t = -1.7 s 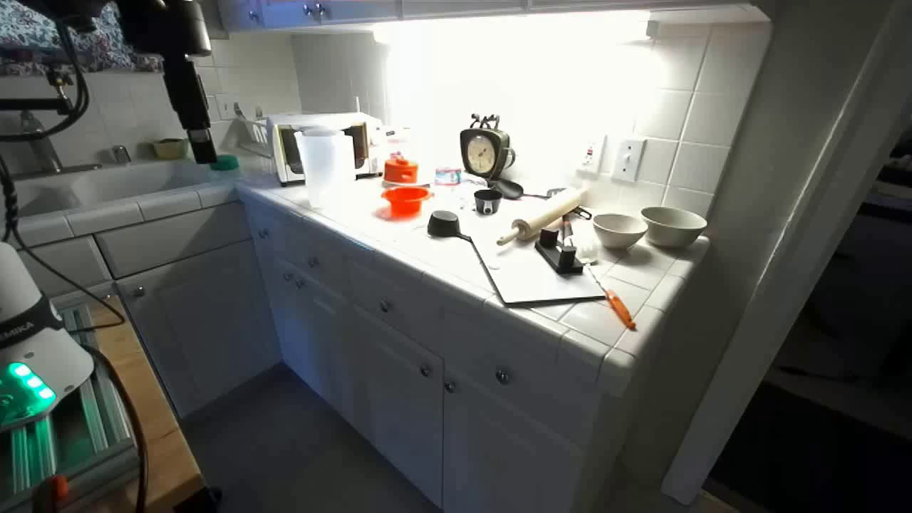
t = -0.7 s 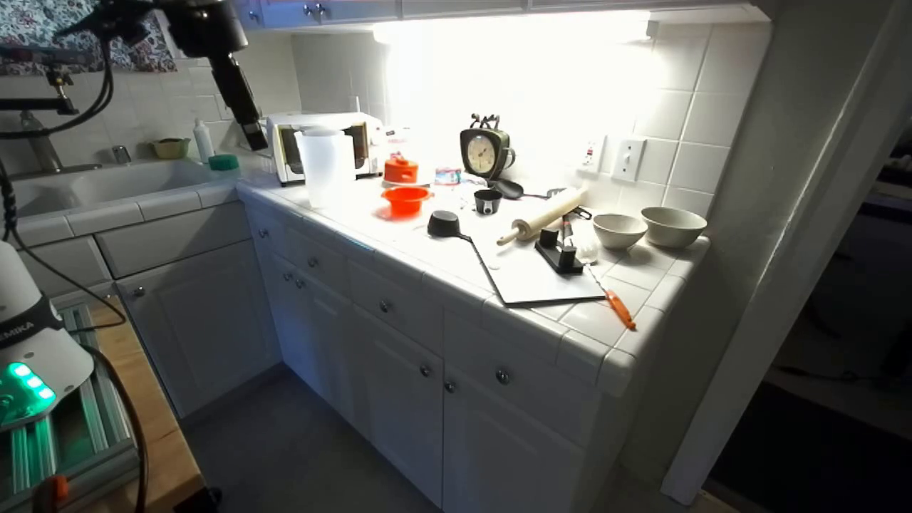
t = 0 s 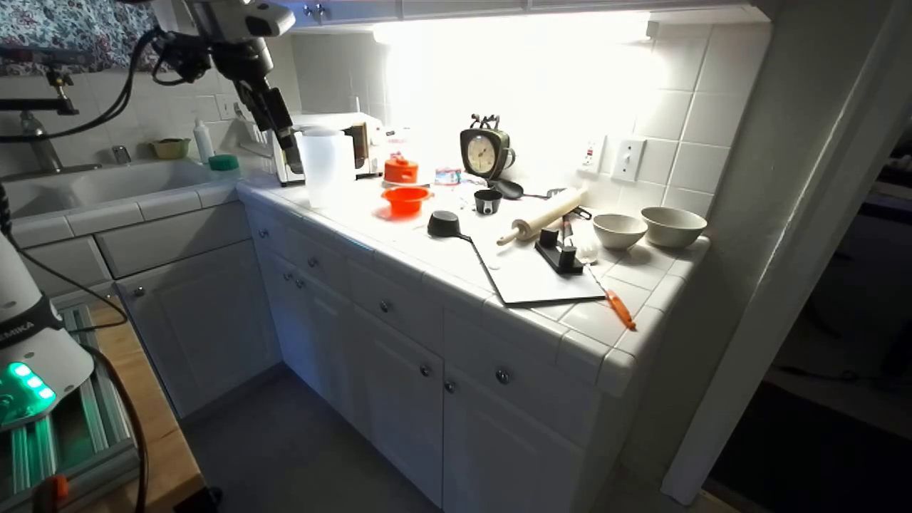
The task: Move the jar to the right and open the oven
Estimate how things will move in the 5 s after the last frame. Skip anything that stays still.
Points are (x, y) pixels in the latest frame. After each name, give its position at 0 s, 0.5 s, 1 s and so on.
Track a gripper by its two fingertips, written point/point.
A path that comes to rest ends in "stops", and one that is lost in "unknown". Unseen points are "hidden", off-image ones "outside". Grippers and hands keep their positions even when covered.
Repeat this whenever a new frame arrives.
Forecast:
gripper: (288, 146)/(269, 130) (288, 148)/(268, 132) (306, 155)/(290, 134) (319, 153)/(296, 135) (327, 146)/(302, 132) (333, 150)/(310, 135) (327, 150)/(313, 133) (328, 142)/(314, 126) (342, 150)/(326, 138) (341, 149)/(334, 141) (338, 152)/(338, 151)

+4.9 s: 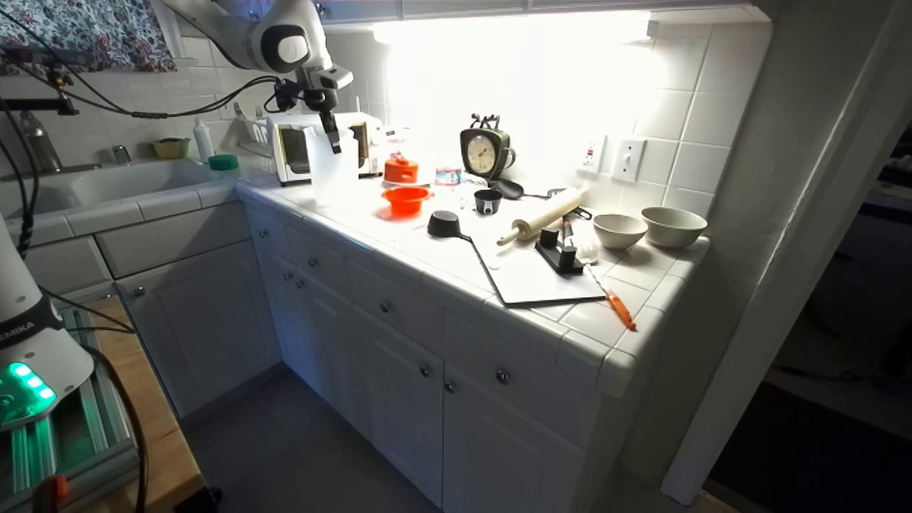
translucent white plastic jar: (333, 165) (337, 165) (341, 165) (348, 167) (361, 173) (369, 177) (372, 179) stops
gripper: (339, 151)/(338, 150) (337, 152)/(337, 151) (346, 148)/(346, 147) (355, 149)/(354, 149) (370, 155)/(369, 154) (376, 159)/(375, 158) (381, 160)/(380, 160) (381, 163)/(380, 162) (384, 166)/(377, 161) (384, 143)/(367, 134) (365, 122)/(343, 116)

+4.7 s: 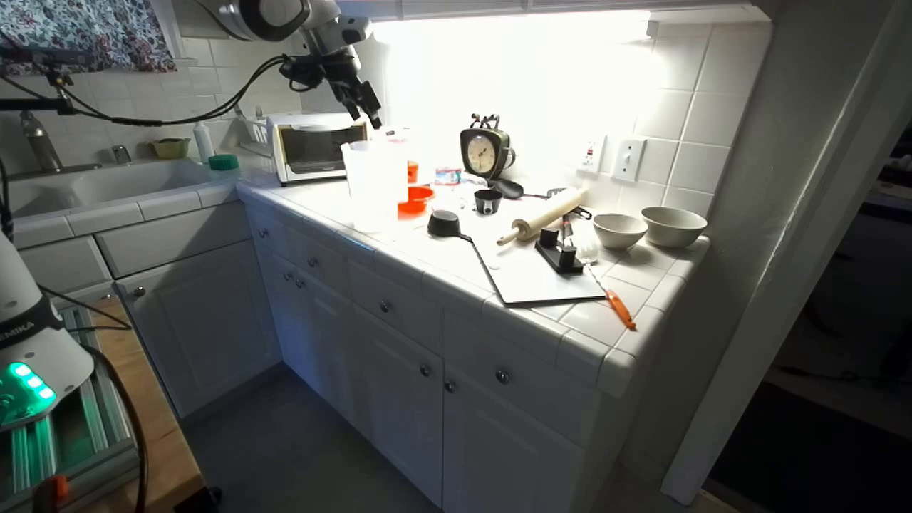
gripper: (378, 127)/(359, 119) (353, 120)/(328, 116) (349, 121)/(323, 118) (338, 128)/(316, 122) (328, 132)/(310, 123) (332, 130)/(317, 119) (328, 120)/(317, 105) (323, 121)/(313, 106) (317, 128)/(306, 113) stops

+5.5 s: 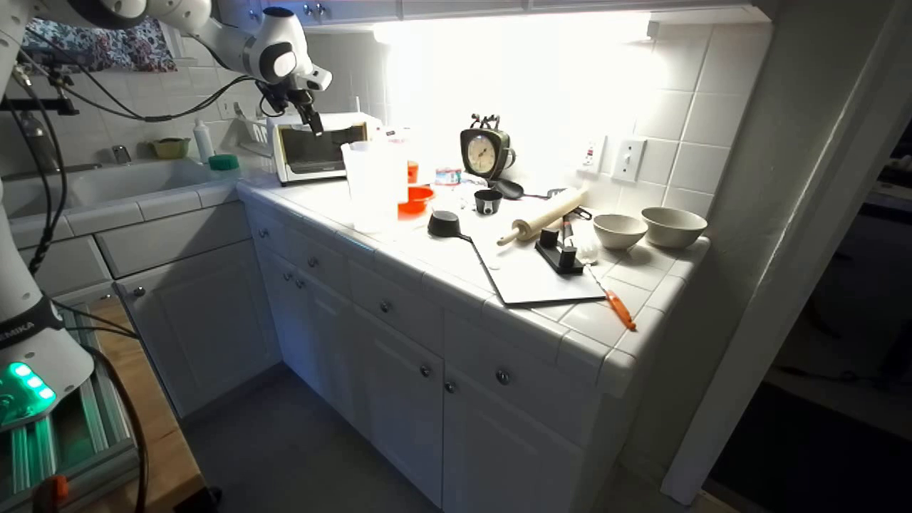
gripper: (319, 138)/(308, 123) (317, 136)/(309, 127) (319, 139)/(311, 130) (325, 143)/(319, 135) (329, 147)/(323, 139) (330, 148)/(323, 141) (332, 151)/(325, 143) (333, 152)/(326, 145) (334, 154)/(327, 147) (336, 158)/(330, 150) (338, 161)/(331, 154)

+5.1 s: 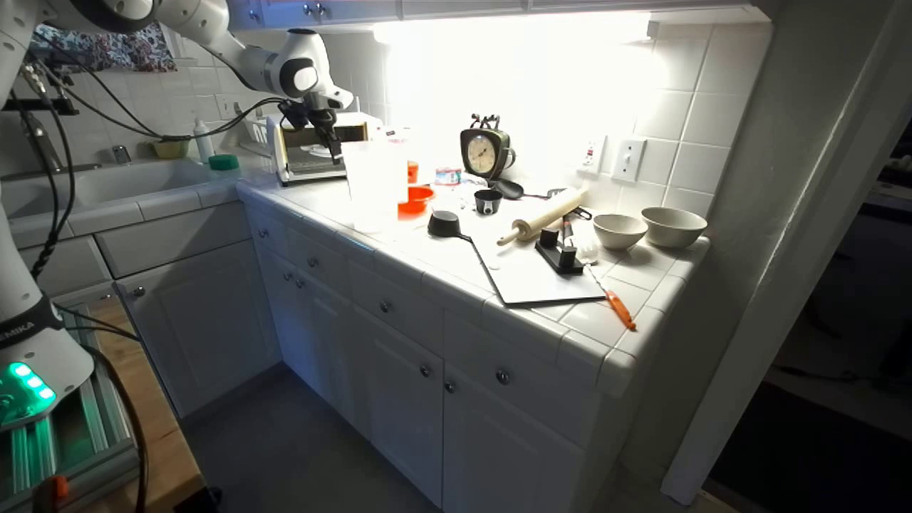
glass toaster oven door: (331, 162) (331, 164) (331, 164) (331, 165) (332, 167) (332, 170) (333, 172) (333, 174) stops
gripper: (338, 162)/(331, 155) (339, 165)/(333, 158) (339, 166)/(334, 159) (340, 168)/(334, 161) (341, 170)/(335, 163) (341, 173)/(336, 166) (342, 175)/(337, 168) (342, 178)/(337, 171) (343, 182)/(338, 175) stops

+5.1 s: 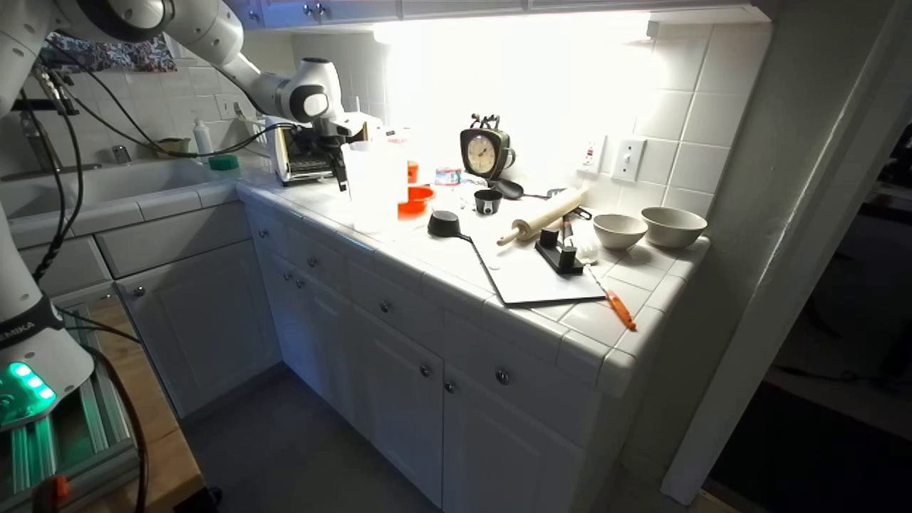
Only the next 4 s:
gripper: (344, 188)/(339, 181) (344, 193)/(339, 186) (345, 193)/(339, 186) (349, 194)/(340, 183) (347, 195)/(338, 185) (341, 192)/(334, 184) (329, 163)/(320, 155) (318, 149)/(309, 143) (313, 123)/(298, 116)

